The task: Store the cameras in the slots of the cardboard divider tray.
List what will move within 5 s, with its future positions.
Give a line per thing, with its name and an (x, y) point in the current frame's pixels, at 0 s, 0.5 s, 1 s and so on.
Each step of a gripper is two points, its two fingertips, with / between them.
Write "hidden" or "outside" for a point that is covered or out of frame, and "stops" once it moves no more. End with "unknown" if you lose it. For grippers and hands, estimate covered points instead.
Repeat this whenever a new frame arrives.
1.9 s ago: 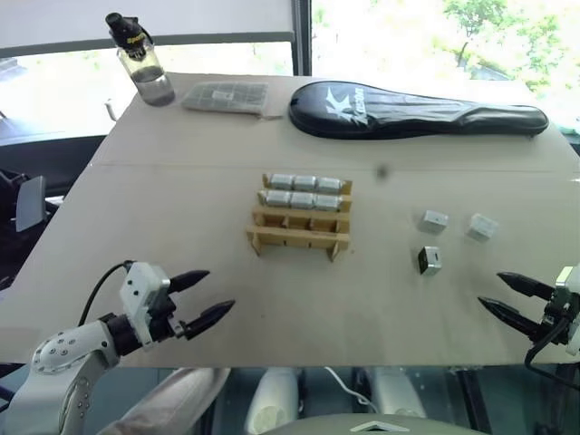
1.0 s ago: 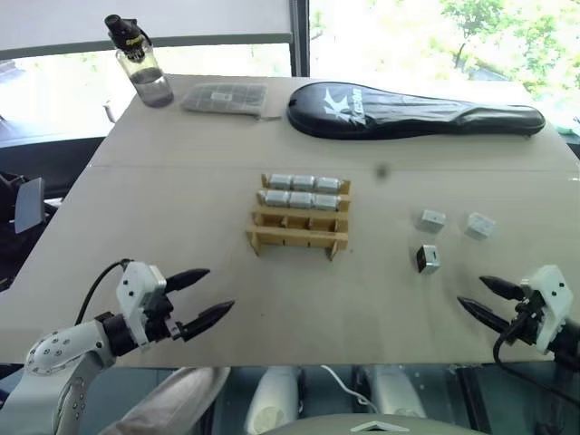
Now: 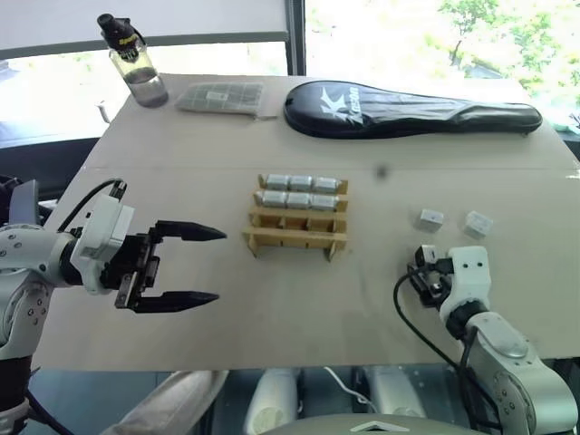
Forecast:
small black and silver camera: (427, 259) (422, 256) (354, 222) (283, 214) (241, 208) (259, 211) (258, 221) (264, 222) stops
left gripper: (227, 236)/(219, 296) (223, 237)/(214, 296) (202, 230)/(203, 285) (173, 228)/(188, 277) (152, 238)/(170, 286) (150, 237)/(168, 285) (153, 232)/(169, 280) (167, 227)/(181, 276) (204, 211)/(211, 260) (222, 207)/(223, 256) (220, 209)/(221, 258)
right gripper: (431, 259)/(408, 266) (430, 258)/(414, 263) (359, 218)/(348, 231) (289, 203)/(281, 225) (245, 199)/(237, 216) (262, 201)/(256, 220) (266, 212)/(258, 228) (285, 183)/(276, 213) (393, 191)/(380, 218) (432, 200)/(425, 225) (436, 208)/(431, 226)

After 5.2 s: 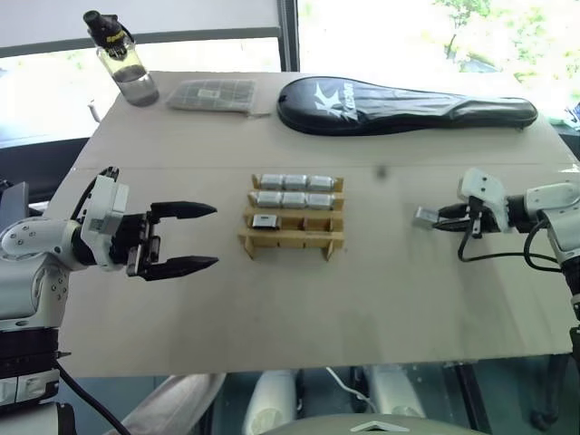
small silver camera: (426, 217) (398, 197) (313, 209) (291, 213) (290, 216) (293, 221) stops
plastic-wrapped silver camera: hidden (469, 218) hidden (474, 221) (475, 221) (477, 221) hidden (472, 220) (473, 222) (454, 213) (379, 183)
left gripper: (217, 210)/(219, 259) (216, 209)/(218, 259) (209, 216)/(214, 265) (207, 217)/(214, 266) (208, 218)/(216, 267) (209, 217)/(216, 266) (215, 210)/(220, 260) (234, 201)/(235, 249) (232, 206)/(232, 253) (235, 199)/(236, 245) (271, 164)/(277, 203)
right gripper: (436, 212)/(431, 226) (408, 190)/(402, 205) (324, 199)/(320, 215) (302, 202)/(298, 219) (302, 206)/(298, 224) (311, 204)/(306, 224) (357, 176)/(346, 212) (472, 197)/(449, 226) (478, 211)/(460, 237) (455, 204)/(442, 225) (375, 170)/(369, 200)

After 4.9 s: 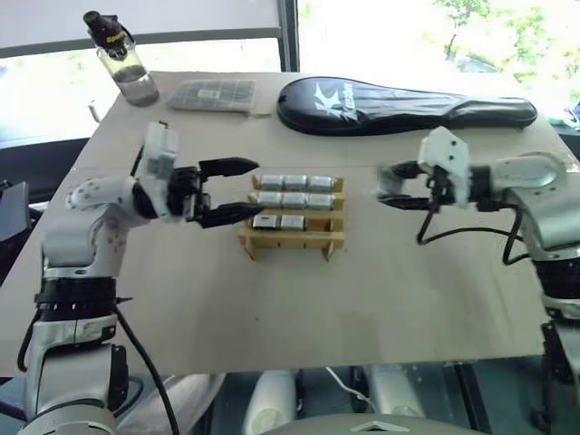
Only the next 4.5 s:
plastic-wrapped silver camera: (390, 181) (337, 188) (319, 182) (322, 186) (324, 188) (329, 190) (324, 217) (323, 220) (321, 223) (321, 224)
left gripper: (259, 165)/(265, 207) (316, 160)/(328, 190) (317, 171)/(325, 200) (316, 177)/(323, 197) (316, 181)/(320, 191) (319, 180)/(324, 194) (316, 205)/(317, 220) (316, 209)/(316, 224) (316, 212)/(315, 227) (317, 214)/(315, 228)
right gripper: (386, 169)/(378, 199) (330, 170)/(333, 201) (311, 167)/(317, 192) (312, 175)/(318, 198) (310, 179)/(319, 203) (356, 160)/(355, 204) (462, 250)/(448, 290) (468, 254)/(453, 296) (474, 258)/(459, 303) (477, 259)/(461, 304)

